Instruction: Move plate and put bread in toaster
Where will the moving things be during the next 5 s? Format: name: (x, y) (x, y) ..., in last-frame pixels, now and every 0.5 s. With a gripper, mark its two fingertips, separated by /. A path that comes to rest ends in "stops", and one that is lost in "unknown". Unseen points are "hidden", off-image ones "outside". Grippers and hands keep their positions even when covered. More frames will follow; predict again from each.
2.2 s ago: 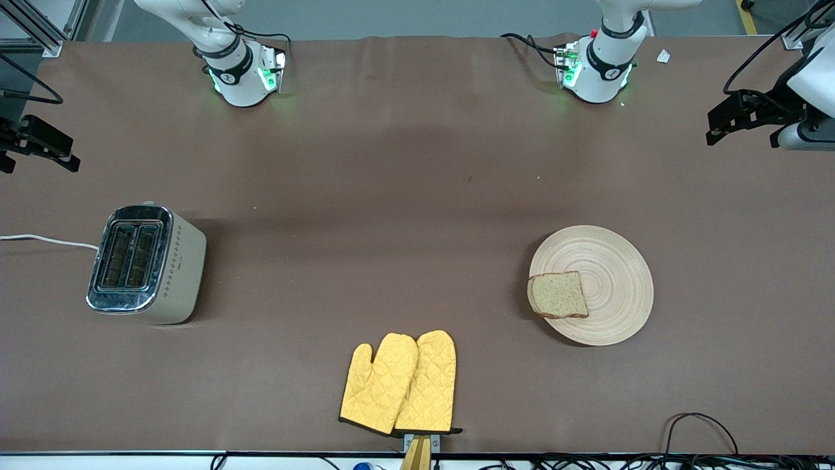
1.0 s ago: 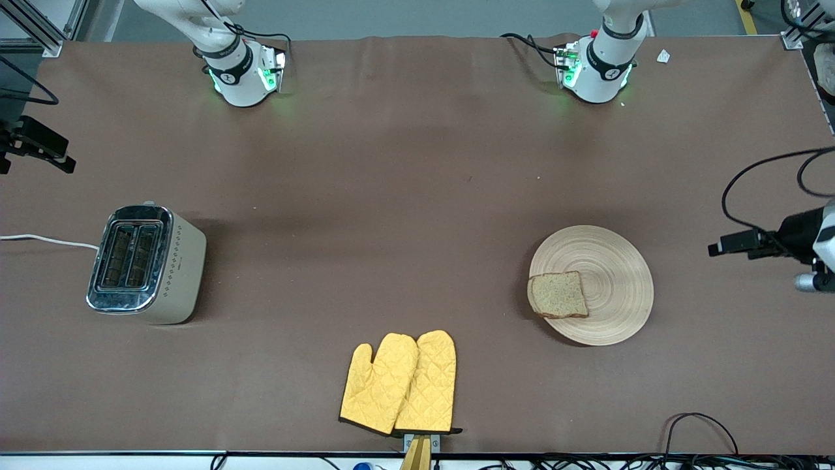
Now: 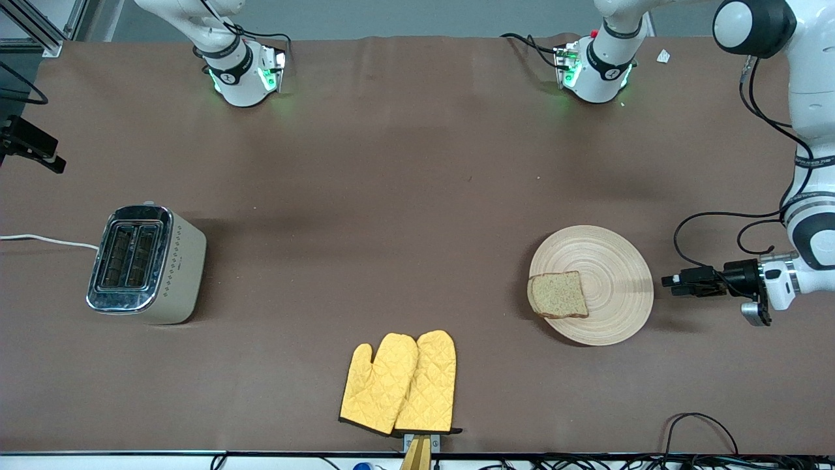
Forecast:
round wooden plate: (591, 285) (591, 285) (591, 285) (583, 283) (554, 279) (501, 272) (449, 264) (408, 261) (393, 264) stops
slice of bread: (557, 294) (557, 294) (557, 294) (546, 286) (515, 277) (464, 267) (412, 258) (372, 255) (359, 260) stops
robot's left gripper: (663, 283)/(673, 292) (647, 283)/(653, 289) (640, 284)/(643, 287) (632, 285)/(633, 287) (612, 287)/(613, 289) (552, 275)/(553, 277) (491, 266)/(492, 268) (451, 272)/(452, 274) (436, 270)/(438, 272) (445, 281)/(456, 287) (506, 303)/(521, 308)
robot's right gripper: (1, 168)/(62, 169) outside/(58, 169) outside/(59, 169) (17, 168)/(76, 167) (25, 170)/(83, 168) (36, 178)/(91, 177) (137, 214)/(187, 216) (224, 234)/(267, 241) (277, 250)/(314, 258) (301, 255)/(335, 262) (314, 259)/(338, 264)

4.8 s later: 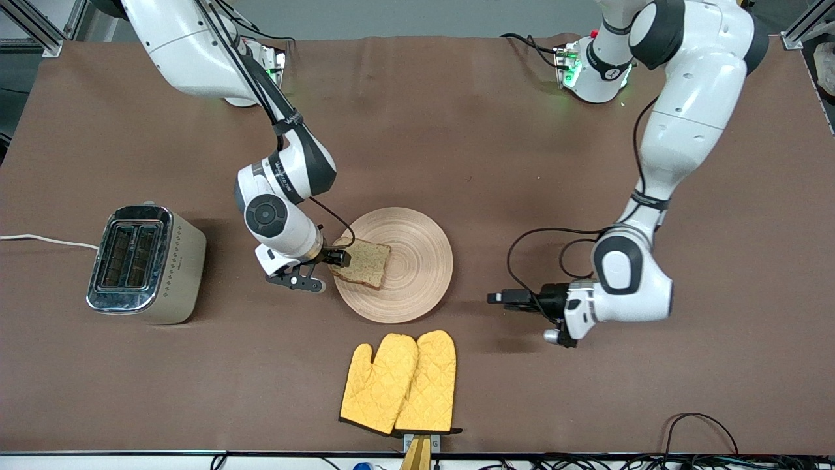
slice of bread: (360, 262) (360, 262) (360, 262) (360, 262) (360, 262) (360, 262) (360, 262) (340, 256) (303, 244) (233, 239) (153, 240)
robot's left gripper: (487, 299)/(502, 305) (521, 304)/(539, 309) (554, 293)/(582, 297) (617, 260)/(652, 263) (674, 220)/(723, 221) (703, 193)/(761, 191) (707, 155)/(766, 153) (702, 163)/(760, 161) (703, 168)/(761, 167) (701, 175)/(759, 173) (718, 169)/(776, 165)
robot's right gripper: (311, 258)/(341, 264) (315, 262)/(337, 266) (318, 262)/(338, 265) (319, 261)/(337, 265) (322, 261)/(336, 264) (325, 261)/(336, 263) (331, 262)/(332, 262) (329, 258)/(330, 258) (308, 236)/(309, 236) (202, 225)/(203, 226) (113, 219)/(115, 219)

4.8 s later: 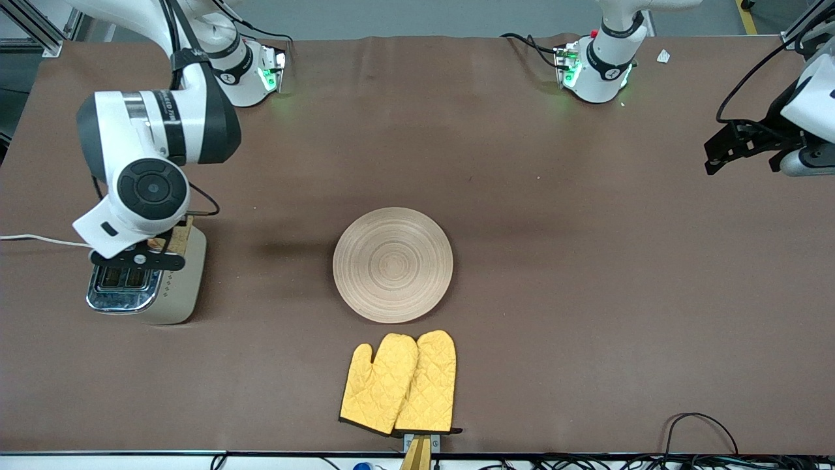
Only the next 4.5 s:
slice of bread: (168, 238) (130, 244) hidden hidden hidden hidden hidden (132, 260) stops
robot's right gripper: (140, 219)/(141, 219) (92, 225)/(93, 225) (97, 238)/(98, 238) (90, 241)/(91, 241) (86, 242)/(87, 242) (96, 251)/(97, 251) (91, 269)/(124, 268) (57, 245)/(123, 253) (27, 216)/(89, 223) (23, 203)/(81, 203)

